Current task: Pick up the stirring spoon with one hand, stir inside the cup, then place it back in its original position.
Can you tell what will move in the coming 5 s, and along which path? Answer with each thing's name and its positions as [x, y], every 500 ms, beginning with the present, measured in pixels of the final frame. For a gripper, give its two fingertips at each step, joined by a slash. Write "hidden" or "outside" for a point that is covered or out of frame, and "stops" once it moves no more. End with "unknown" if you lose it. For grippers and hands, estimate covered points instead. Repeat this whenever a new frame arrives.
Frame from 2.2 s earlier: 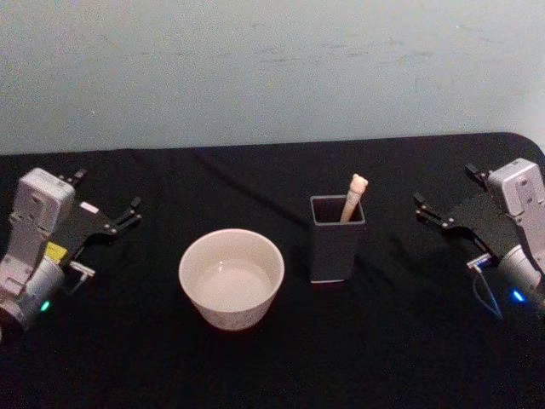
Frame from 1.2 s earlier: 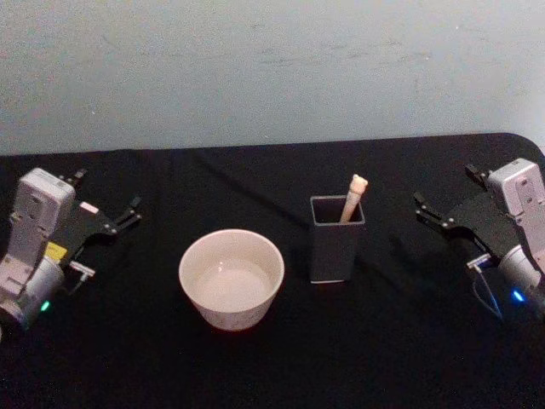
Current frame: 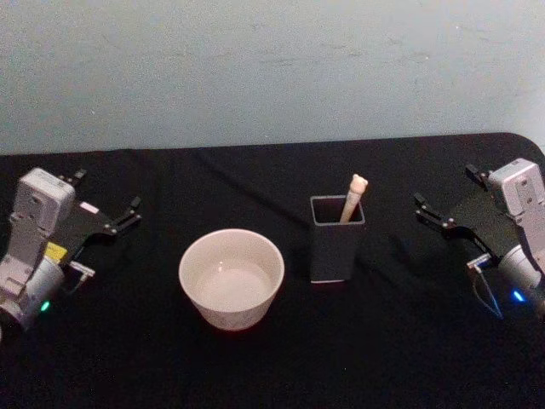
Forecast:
spoon with cream bear handle: [344, 221] [344, 221] [344, 221] [344, 221] [344, 221] [344, 221] [344, 221] [345, 213] [347, 193] [340, 181] [302, 202]
robot's right gripper: [421, 198]/[470, 170] [412, 197]/[460, 170] [377, 219]/[414, 192] [347, 204]/[383, 179] [333, 198]/[369, 173] [335, 196]/[368, 173] [342, 190]/[360, 178] [347, 187]/[355, 182] [342, 180]/[350, 172] [356, 134]/[365, 124] [322, 119]/[331, 109]

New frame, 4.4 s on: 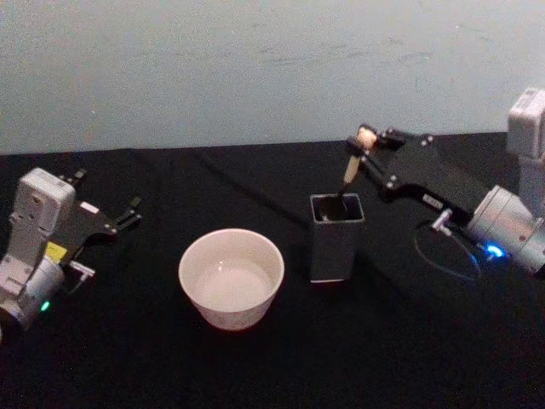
spoon with cream bear handle: [347, 177] [309, 198] [271, 219] [242, 235] [246, 236] [249, 237] [248, 258] [234, 258] [236, 252] [249, 257] [239, 249]
robot's right gripper: [352, 146]/[361, 137] [336, 114]/[346, 104] [264, 166]/[272, 154] [235, 209]/[242, 197] [228, 212]/[234, 200] [235, 210]/[241, 198] [248, 233]/[254, 220] [222, 235]/[228, 222] [232, 212]/[239, 201] [246, 224]/[252, 212] [220, 243]/[226, 230]

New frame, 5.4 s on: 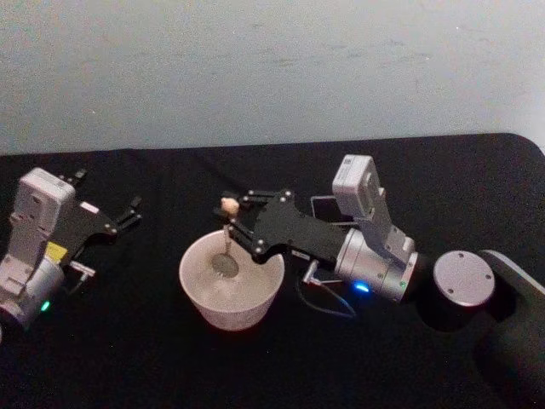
spoon with cream bear handle: [227, 239] [245, 234] [247, 261] [245, 255] [242, 249] [242, 247] [243, 263] [221, 265] [219, 242] [233, 241] [256, 210]
robot's right gripper: [218, 212]/[225, 201] [239, 205]/[246, 194] [241, 231]/[247, 220] [211, 234]/[218, 222] [223, 207]/[230, 196] [236, 217]/[243, 206] [241, 239]/[247, 228] [214, 240]/[220, 228] [217, 208]/[224, 198] [231, 211]/[239, 200] [251, 185]/[258, 174]

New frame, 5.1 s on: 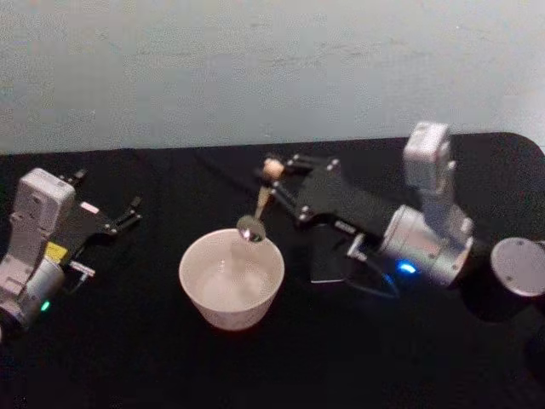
spoon with cream bear handle: [261, 202] [315, 163] [343, 160] [346, 185] [340, 207] [338, 212] [339, 212] [338, 215] [339, 218] stops
robot's right gripper: [261, 173]/[269, 162] [324, 118]/[333, 106] [354, 130]/[363, 119] [351, 152]/[359, 141] [338, 174]/[346, 165] [334, 180]/[342, 172] [337, 179]/[345, 172] [339, 181]/[347, 175] [337, 190]/[345, 184] [334, 192]/[345, 182] [325, 198]/[352, 175]

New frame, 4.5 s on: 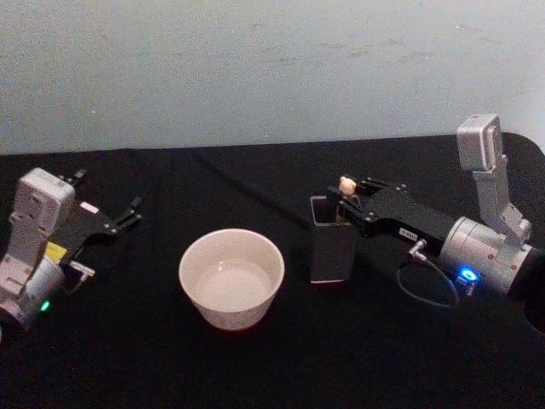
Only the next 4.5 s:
robot's right gripper: [334, 192]/[345, 182] [325, 198]/[352, 175] [326, 186]/[362, 157] [382, 115]/[432, 93] [373, 190]/[418, 168] stops

